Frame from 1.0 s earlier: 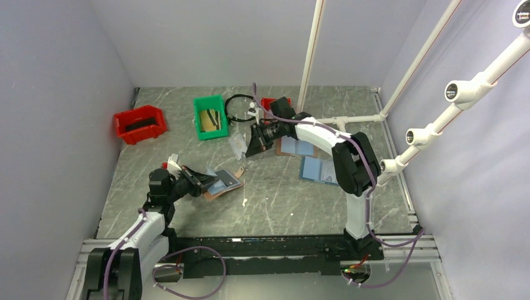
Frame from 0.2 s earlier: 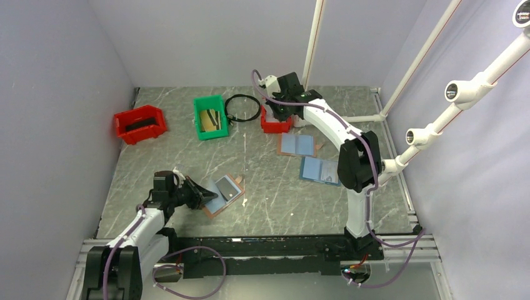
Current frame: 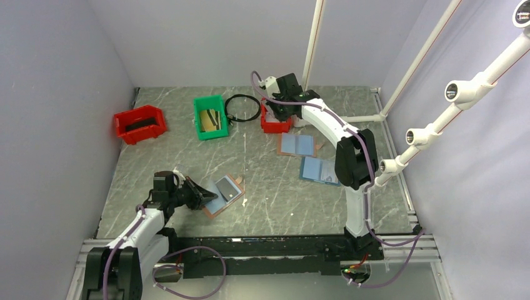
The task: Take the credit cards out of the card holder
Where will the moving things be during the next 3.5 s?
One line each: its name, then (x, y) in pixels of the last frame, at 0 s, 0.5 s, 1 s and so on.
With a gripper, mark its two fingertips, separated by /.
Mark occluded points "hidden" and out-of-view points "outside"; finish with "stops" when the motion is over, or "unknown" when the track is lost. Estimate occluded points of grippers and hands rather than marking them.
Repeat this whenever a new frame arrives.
brown card holder with blue sleeves: (222, 195) (222, 195) (219, 183) (213, 169) (201, 166) (195, 166) stops
robot's left gripper: (217, 195)/(217, 195) (217, 194)/(217, 194) (215, 186)/(215, 186) (209, 164)/(209, 164) (191, 159)/(192, 158) (167, 147)/(185, 134) (166, 139)/(184, 126) (165, 142)/(183, 129)
robot's right gripper: (277, 117)/(278, 117) (278, 119)/(283, 115) (270, 137)/(275, 129) (273, 151)/(278, 143) (278, 150)/(282, 140) (298, 146)/(307, 126) (309, 140)/(322, 119) (310, 137)/(324, 117)

